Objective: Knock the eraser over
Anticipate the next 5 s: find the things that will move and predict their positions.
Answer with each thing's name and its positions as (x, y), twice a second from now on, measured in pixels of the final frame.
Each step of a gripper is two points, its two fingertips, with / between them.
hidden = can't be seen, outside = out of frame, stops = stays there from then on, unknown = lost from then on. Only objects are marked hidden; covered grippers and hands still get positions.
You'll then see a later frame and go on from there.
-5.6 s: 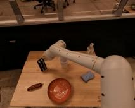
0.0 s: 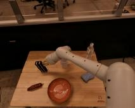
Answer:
robot's right gripper: (44, 66)/(43, 65) (44, 66)/(43, 65) (44, 66)/(43, 65) (44, 66)/(43, 65) (44, 66)/(43, 65) (44, 66)/(43, 65) (44, 66)/(43, 65) (44, 66)/(43, 65) (48, 67)/(46, 65) (48, 68)/(48, 67) (50, 67)/(50, 66)

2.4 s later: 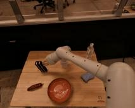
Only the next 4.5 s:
black eraser with white stripes: (41, 67) (41, 67) (41, 67) (43, 66) (43, 66) (43, 66) (43, 66) (39, 66) (32, 70) (32, 70)
robot's right gripper: (44, 66)/(43, 65) (44, 66)/(43, 65) (44, 66)/(43, 65) (47, 67)/(46, 65) (48, 68)/(47, 67) (50, 67)/(50, 66) (51, 66)/(50, 65) (42, 66)/(41, 65) (29, 67)/(29, 67) (24, 69)/(23, 68)

